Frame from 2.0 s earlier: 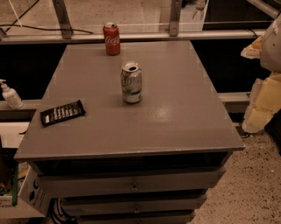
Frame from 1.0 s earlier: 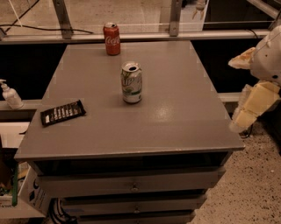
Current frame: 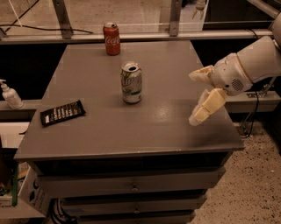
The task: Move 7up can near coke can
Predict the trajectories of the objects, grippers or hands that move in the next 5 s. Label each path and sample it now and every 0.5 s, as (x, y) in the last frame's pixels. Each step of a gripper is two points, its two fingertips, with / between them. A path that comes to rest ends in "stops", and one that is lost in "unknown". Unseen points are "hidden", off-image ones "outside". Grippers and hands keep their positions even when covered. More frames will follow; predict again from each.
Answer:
7up can: (132, 83) (132, 83) (132, 83) (132, 83) (132, 83) (131, 83) (129, 85) (133, 76) (136, 55) (140, 44) (138, 43)
robot gripper: (190, 76)/(192, 123) (188, 73)/(190, 121) (173, 69)/(176, 115) (158, 71)/(160, 114) (146, 72)/(147, 113) (136, 73)/(135, 108) (129, 76)/(123, 97) (132, 67)/(125, 84) (135, 47)/(127, 60) (139, 37)/(132, 50) (138, 37)/(130, 49)

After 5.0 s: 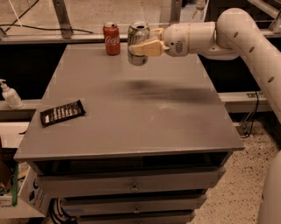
7up can: (138, 43) (133, 39) (127, 34) (125, 32) (127, 32) (128, 33) (129, 38) (127, 42) (125, 44) (126, 44) (127, 43)
robot gripper: (138, 37)/(130, 49) (132, 33)/(125, 44) (126, 28)/(119, 39) (125, 26)/(118, 37) (126, 26)/(119, 37) (127, 28)/(120, 39) (128, 32)/(121, 42) (125, 36)/(119, 45) (124, 38)/(117, 47) (124, 34)/(116, 49) (125, 31)/(116, 52)

